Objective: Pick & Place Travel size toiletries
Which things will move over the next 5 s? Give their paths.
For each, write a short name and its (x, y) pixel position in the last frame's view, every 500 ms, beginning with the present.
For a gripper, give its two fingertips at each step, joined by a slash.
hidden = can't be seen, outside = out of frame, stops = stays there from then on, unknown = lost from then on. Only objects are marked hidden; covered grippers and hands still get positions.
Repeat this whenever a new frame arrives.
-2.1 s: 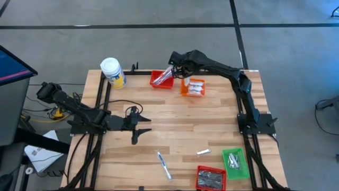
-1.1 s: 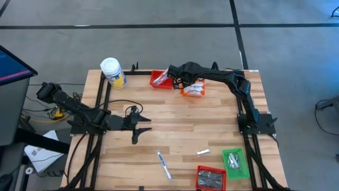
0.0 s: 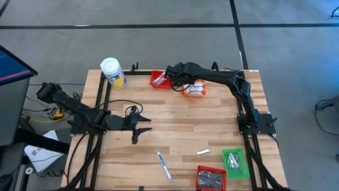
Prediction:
wrapped blue and white toothbrush: (164, 166) (164, 166) (164, 166) (164, 166) (164, 166) (164, 166) (164, 166) (164, 166) (164, 166) (167, 153) (171, 133)
robot's left gripper: (152, 121)/(152, 128) (152, 121)/(152, 128) (152, 123)/(152, 130) (152, 125)/(152, 132) (152, 127)/(152, 134) (156, 159)/(152, 164) (159, 172)/(159, 172) (170, 154)/(170, 154) (159, 170)/(159, 170) (166, 161)/(166, 161) (172, 132)/(172, 132)
robot's right gripper: (183, 80)/(190, 76) (177, 91)/(182, 84) (178, 115)/(180, 106) (183, 124)/(185, 115) (187, 125)/(189, 116) (192, 132)/(192, 121) (191, 129)/(191, 119) stops

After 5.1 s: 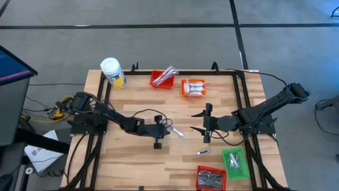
wrapped blue and white toothbrush: (172, 128) (172, 128) (172, 128) (172, 127) (172, 113) (168, 79) (169, 71) (166, 72) (165, 74) stops
robot's left gripper: (171, 132)/(171, 132) (171, 127)/(170, 132) (177, 127)/(176, 136) (176, 128)/(175, 132) (177, 117)/(178, 117) (168, 76)/(169, 76) (173, 67)/(173, 67) (170, 69)/(170, 69) (165, 72)/(167, 73) (167, 71)/(169, 72) (174, 85)/(174, 85)
robot's right gripper: (191, 127)/(191, 117) (190, 126)/(191, 116) (188, 126)/(190, 116) (189, 126)/(189, 116) (191, 107)/(193, 96) (207, 97)/(208, 86) (209, 99)/(210, 88) stops

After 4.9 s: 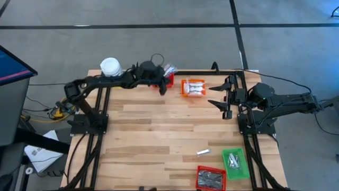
silver nail clipper: (204, 152) (204, 152) (204, 152) (204, 152) (204, 152) (202, 147) (200, 138) (206, 137) (215, 144) (228, 158) hidden
robot's left gripper: (172, 80)/(172, 80) (180, 112)/(180, 112) (176, 126)/(176, 126) (174, 131)/(174, 131) (174, 130)/(174, 130) (174, 130)/(174, 130) (174, 130)/(174, 130) (174, 132)/(174, 132) (173, 132)/(173, 132) (171, 136)/(171, 136) (170, 144)/(170, 144)
robot's right gripper: (208, 100)/(209, 89) (206, 104)/(206, 94) (203, 126)/(203, 117) (206, 149)/(205, 140) (207, 153)/(205, 145) (205, 147)/(205, 140) (203, 138)/(203, 137) (205, 139)/(206, 137) (218, 144)/(218, 143) (229, 163)/(230, 162) (232, 165)/(233, 164)

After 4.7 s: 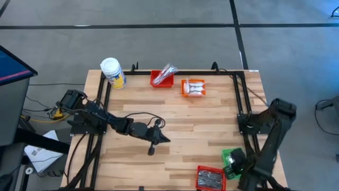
silver nail clipper: (233, 160) hidden hidden hidden (234, 163) (237, 168) (238, 171) hidden hidden hidden hidden
green basket of nail clippers: (236, 163) (236, 163) (236, 163) (236, 163) (236, 165) (239, 170) (242, 173) stops
robot's right gripper: (233, 165)/(234, 165) (235, 162)/(237, 161) (234, 163)/(240, 160) (229, 144)/(231, 143) (226, 142)/(226, 142) (232, 153)/(232, 153) (225, 151)/(225, 151) (218, 181)/(218, 181) (226, 185)/(226, 185) (230, 184)/(230, 184) (216, 179)/(216, 179)

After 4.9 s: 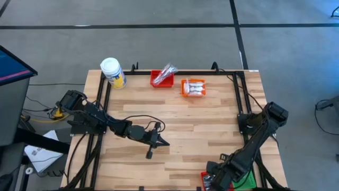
orange basket of white tubes: (193, 88) (193, 88) (193, 88) (193, 88) (193, 88) (193, 88) (192, 87) (192, 85) (192, 83) stops
robot's right gripper: (219, 178)/(219, 178) (218, 178)/(218, 178) (220, 171)/(220, 171) (213, 167)/(213, 167) (202, 127)/(202, 127) (198, 100)/(198, 100) (195, 99)/(195, 99) (191, 88)/(191, 88) (199, 87)/(199, 87) stops

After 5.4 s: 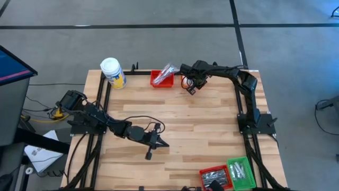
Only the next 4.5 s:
robot's left gripper: (169, 147)/(169, 147) (169, 146)/(169, 146) (168, 146)/(168, 146) (152, 122)/(152, 122) (150, 120)/(150, 120) (150, 121)/(150, 121) stops
robot's right gripper: (201, 87)/(201, 87) (200, 88)/(200, 88) (176, 92)/(176, 92) (170, 87)/(170, 87) (166, 89)/(166, 89) (170, 86)/(170, 86) (169, 85)/(169, 85) (159, 92)/(159, 92) (161, 110)/(161, 110) (177, 108)/(177, 108)

